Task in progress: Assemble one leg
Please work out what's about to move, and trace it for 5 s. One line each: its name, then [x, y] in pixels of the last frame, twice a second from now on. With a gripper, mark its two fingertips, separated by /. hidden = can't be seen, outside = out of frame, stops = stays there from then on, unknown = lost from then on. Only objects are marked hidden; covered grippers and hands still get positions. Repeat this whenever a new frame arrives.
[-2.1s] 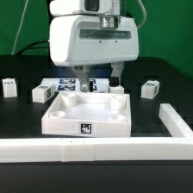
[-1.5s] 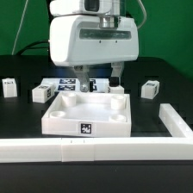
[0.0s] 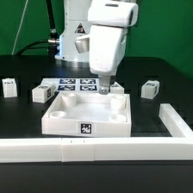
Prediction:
white square tabletop: [90, 112] [90, 112] [90, 112] [90, 112] [90, 112] [91, 112] [93, 113] [103, 116] [112, 118] [120, 120] [127, 122]
gripper: [106, 92]/[110, 84] [110, 91]/[109, 82] [101, 95]/[102, 85] [97, 106]/[99, 95] [99, 104]/[99, 98] [99, 101]/[99, 100] [99, 101]/[99, 100] [106, 104]/[106, 103] [111, 105]/[111, 104] [118, 107]/[118, 107] [125, 110]/[125, 109]

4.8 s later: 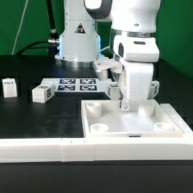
gripper: [124, 109]/[123, 108] [125, 110]/[125, 109] [127, 113]/[123, 106] [128, 115]/[122, 104] [131, 105]/[126, 95] [133, 94]/[128, 86] [122, 91]/[135, 86] [121, 91]/[144, 86] [120, 89]/[148, 88] [128, 87]/[155, 88] [133, 86]/[159, 86]

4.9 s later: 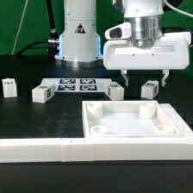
white table leg: [150, 89] [150, 89] [150, 89] [150, 89] [150, 89] [149, 89] [146, 80] [147, 74] [145, 71] [143, 67] [148, 69]
gripper: [132, 87]/[158, 87] [129, 82]/[155, 83] [134, 77]/[160, 79] [138, 83]/[163, 85] [138, 86]/[160, 88] [144, 87]/[155, 88] [142, 81]/[153, 82] [142, 69]/[154, 70] [138, 72]/[151, 72] [137, 65]/[150, 65] [141, 65]/[154, 64]

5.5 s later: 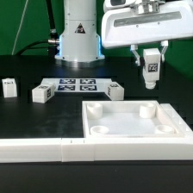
white square tabletop: [128, 123] [128, 123] [128, 123] [128, 123] [128, 123] [128, 123] [127, 123] [125, 123] [123, 123] stops
white table leg: [151, 68] [152, 70] [155, 74] [164, 84] [170, 93] [171, 101] [169, 108] [166, 111] [163, 111] [161, 111] [161, 111]
gripper: [144, 65]/[158, 63] [144, 67]/[158, 66] [144, 69]/[158, 67] [159, 84]/[174, 82] [159, 87]/[174, 86] [160, 96]/[176, 94] [158, 105]/[173, 103] [151, 108]/[166, 107] [143, 109]/[173, 106] [141, 108]/[175, 106] [145, 94]/[180, 90]

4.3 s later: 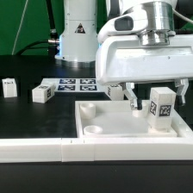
white square tabletop: [121, 123] [121, 123] [121, 123] [121, 123] [121, 123] [122, 123] [123, 122] [128, 123] [129, 123] stops
white table leg: [161, 111] [161, 111] [161, 111] [161, 111] [161, 111] [161, 111] [162, 111] [166, 113] [167, 113] stops
gripper: [141, 109]/[175, 106] [144, 96]/[179, 93] [145, 97]/[180, 92] [147, 97]/[182, 90] [148, 103]/[185, 95] [158, 102]/[174, 99] [157, 102]/[175, 100] [157, 100]/[176, 102] [157, 100]/[171, 104] [159, 99]/[169, 104] [152, 98]/[182, 108]

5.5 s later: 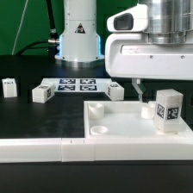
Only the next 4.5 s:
gripper: [149, 102]/[190, 105] [151, 106]/[190, 101] [160, 106]/[178, 103] [157, 105]/[176, 105] [156, 104]/[169, 108] [160, 102]/[166, 108] [156, 100]/[171, 111] [150, 101]/[185, 108] [147, 105]/[188, 104] [151, 107]/[183, 104]

